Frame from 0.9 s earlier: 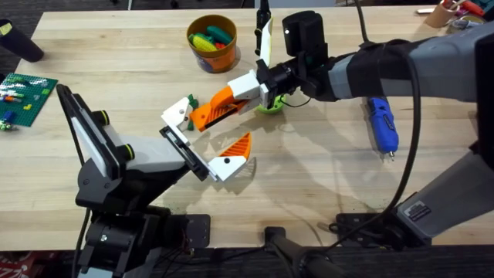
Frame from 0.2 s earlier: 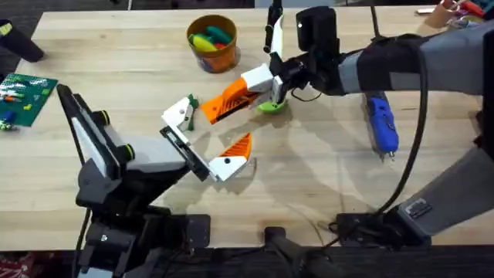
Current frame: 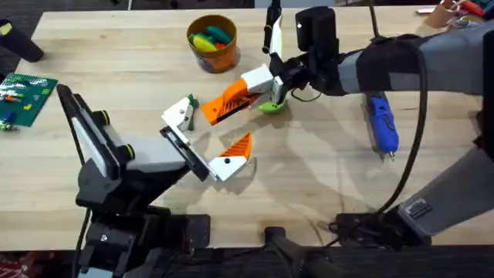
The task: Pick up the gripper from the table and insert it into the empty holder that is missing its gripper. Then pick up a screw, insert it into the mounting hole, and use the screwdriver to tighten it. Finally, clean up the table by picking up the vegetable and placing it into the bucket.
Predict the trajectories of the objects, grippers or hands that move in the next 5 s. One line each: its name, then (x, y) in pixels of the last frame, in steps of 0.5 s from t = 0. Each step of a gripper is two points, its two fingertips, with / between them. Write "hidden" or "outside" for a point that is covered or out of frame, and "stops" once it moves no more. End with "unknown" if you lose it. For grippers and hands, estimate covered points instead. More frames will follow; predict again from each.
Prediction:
orange ribbed gripper finger: (222, 108) (215, 111) (207, 114) (207, 113) (206, 114) (203, 116) (200, 114) (197, 112) stops
left gripper: (188, 99)/(251, 132) (188, 99)/(251, 132) (188, 99)/(251, 132) (188, 99)/(251, 132) (188, 99)/(251, 132) (188, 99)/(250, 131) (188, 99)/(250, 131) (197, 99)/(249, 130) (215, 99)/(248, 128) stops
right gripper: (222, 100)/(227, 107) (215, 103)/(219, 111) (208, 107)/(213, 114) (207, 106)/(212, 113) (204, 106)/(209, 114) (199, 107)/(204, 115) (194, 105)/(199, 114) (190, 103)/(195, 112) (187, 101)/(192, 111) stops

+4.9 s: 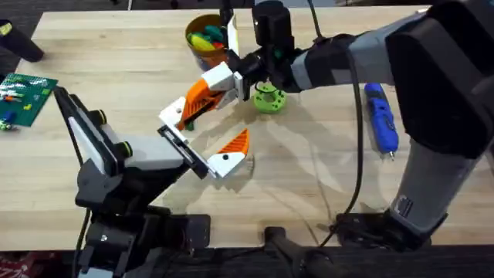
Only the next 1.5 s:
right gripper: (187, 101)/(192, 111) (181, 101)/(192, 119) (198, 78)/(209, 98) (217, 68)/(231, 81)

